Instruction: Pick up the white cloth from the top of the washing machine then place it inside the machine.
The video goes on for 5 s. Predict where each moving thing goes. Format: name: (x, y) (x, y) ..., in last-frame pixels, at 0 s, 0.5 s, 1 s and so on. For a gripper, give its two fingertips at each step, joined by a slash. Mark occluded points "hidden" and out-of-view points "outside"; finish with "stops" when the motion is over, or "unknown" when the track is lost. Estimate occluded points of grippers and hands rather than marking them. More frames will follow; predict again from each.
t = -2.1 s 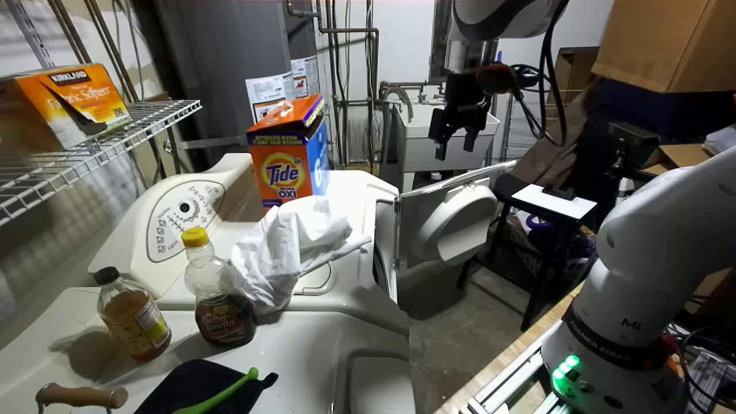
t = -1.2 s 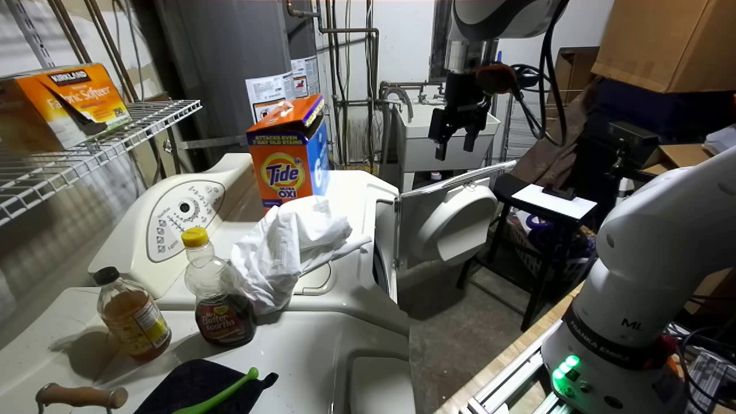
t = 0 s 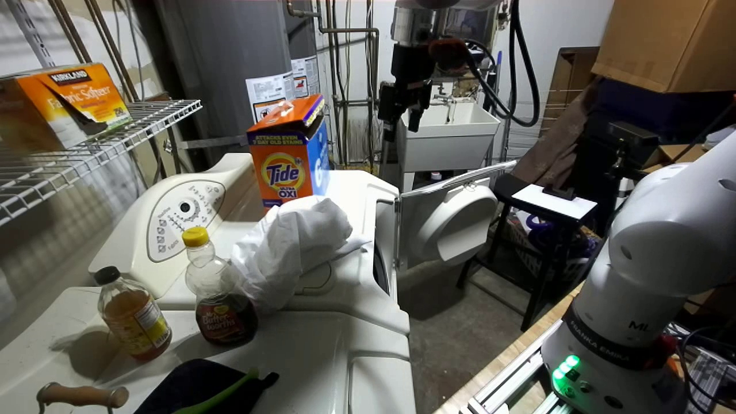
white cloth: (287, 247) (287, 247) (287, 247) (287, 248) (287, 249) (287, 250) (288, 254) (290, 258) (292, 262) (287, 261) (283, 261)
gripper: (413, 130)/(391, 140) (414, 130)/(392, 140) (368, 150)/(345, 160) (336, 192)/(310, 201) (332, 214)/(302, 222) (309, 211)/(280, 219) (273, 234)/(246, 246) (290, 257)/(267, 271) (298, 255)/(274, 271) (302, 252)/(284, 269) (284, 257)/(278, 263)

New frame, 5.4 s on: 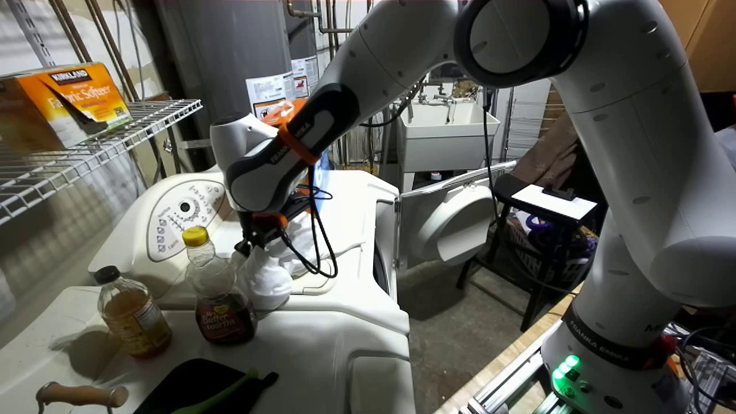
white cloth: (279, 260) (289, 264) (320, 278) (339, 286) (357, 283) (403, 265) (424, 258) (406, 261) (401, 267) (399, 269) (392, 274)
gripper: (272, 259)/(267, 263) (280, 262)/(273, 265) (319, 267)/(312, 268) (345, 268)/(338, 269) (362, 262)/(355, 263) (408, 247)/(402, 247) (429, 228)/(423, 228) (403, 246)/(398, 246) (396, 252)/(392, 251) (391, 255)/(387, 255) (378, 265)/(374, 265)

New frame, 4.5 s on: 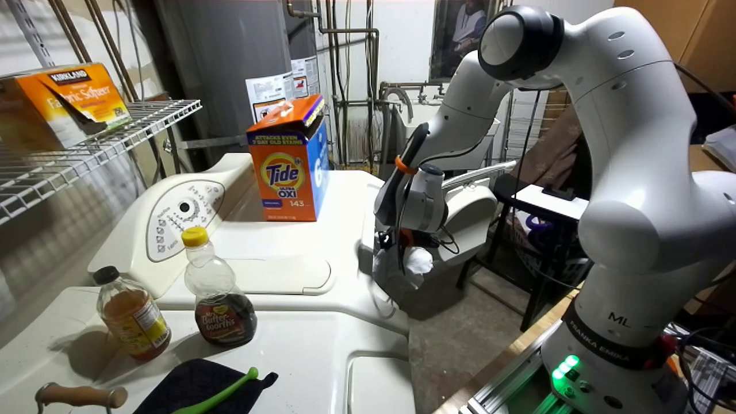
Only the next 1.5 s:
white cloth: (399, 269) (393, 273) (388, 282) (383, 284)
gripper: (392, 255)/(388, 254) (379, 264)/(375, 264) (368, 285)/(364, 285) (361, 281)/(358, 279)

